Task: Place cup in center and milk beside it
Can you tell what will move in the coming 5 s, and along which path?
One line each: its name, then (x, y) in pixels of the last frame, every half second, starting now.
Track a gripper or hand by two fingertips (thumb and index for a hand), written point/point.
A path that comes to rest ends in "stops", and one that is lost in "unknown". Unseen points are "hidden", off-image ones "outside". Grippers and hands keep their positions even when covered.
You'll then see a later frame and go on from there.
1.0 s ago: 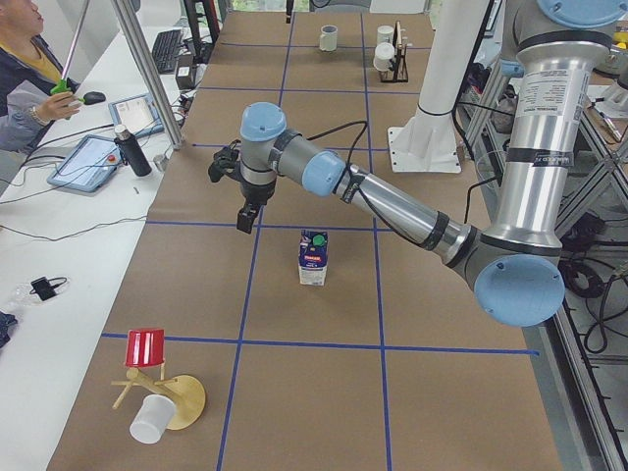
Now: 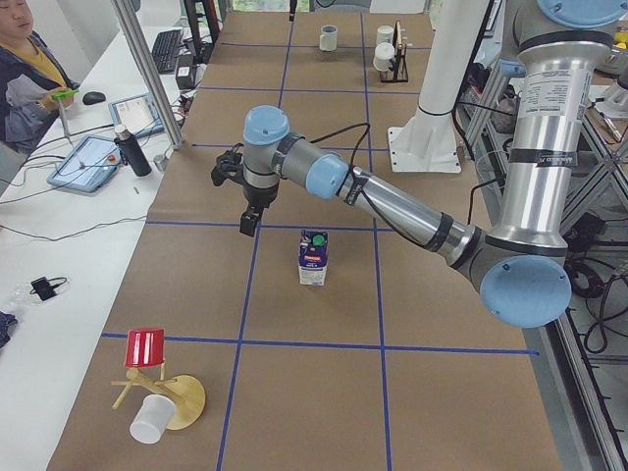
white mug: (329, 38) (329, 38) (329, 38) (329, 38) (328, 39) (324, 39) (301, 40) (286, 66) hidden hidden hidden
reacher tool with green handle: (66, 121) (77, 153) (86, 168) (91, 170) stops
person's hand: (65, 90)/(74, 96) (67, 96)/(75, 102) (67, 102)/(75, 107) (67, 108)/(74, 113) (65, 113)/(71, 118) (60, 116)/(66, 121) (59, 113)/(66, 120) (60, 110)/(65, 116) (73, 102)/(79, 108) (88, 92)/(97, 99) (95, 88)/(104, 95)
robot's left gripper: (250, 234)/(264, 208) (253, 235)/(267, 209) (254, 236)/(268, 210) (254, 235)/(269, 209) (255, 235)/(269, 209) (255, 235)/(269, 209) (259, 236)/(273, 210) (260, 240)/(274, 213) (260, 233)/(271, 206) (273, 228)/(280, 203) (289, 246)/(295, 222)
robot's right gripper: (291, 21)/(291, 14) (291, 21)/(292, 14) (312, 23)/(311, 17) (326, 27)/(326, 20) (328, 29)/(328, 25) (326, 31)/(326, 31) (305, 32)/(305, 32) (283, 75)/(284, 74) (279, 111)/(280, 111) (280, 123)/(280, 122) (274, 128)/(282, 119)

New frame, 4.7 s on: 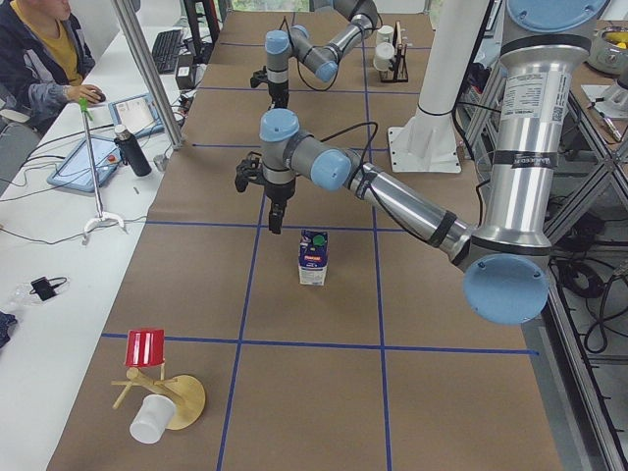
blue and white milk carton: (313, 258) (313, 258) (313, 258) (310, 251) (289, 205) (272, 162) (276, 145) (279, 135) stops
person's hand: (94, 88)/(104, 95) (95, 88)/(105, 95) (96, 88)/(105, 95) (96, 88)/(106, 95) (94, 86)/(103, 92) (99, 80)/(107, 86) (144, 52)/(152, 56) (170, 35)/(179, 38) (170, 35)/(179, 38) (134, 55)/(143, 59) (98, 76)/(106, 80)
robot's left gripper: (280, 240)/(287, 216) (297, 249)/(301, 225) (306, 252)/(310, 229) (312, 246)/(314, 235) (286, 191)/(288, 181) (265, 143)/(267, 135) (272, 126)/(274, 119) (269, 125)/(273, 111) (260, 146)/(267, 128) (243, 209)/(257, 187) (243, 273)/(260, 245)
robot's right gripper: (277, 126)/(281, 121) (273, 128)/(282, 117) (261, 107)/(272, 99) (265, 59)/(276, 56) (269, 43)/(280, 41) (286, 30)/(294, 28) (293, 27)/(300, 24) (293, 27)/(300, 24) (295, 22)/(300, 18) (302, 11)/(304, 4) (303, 6)/outside

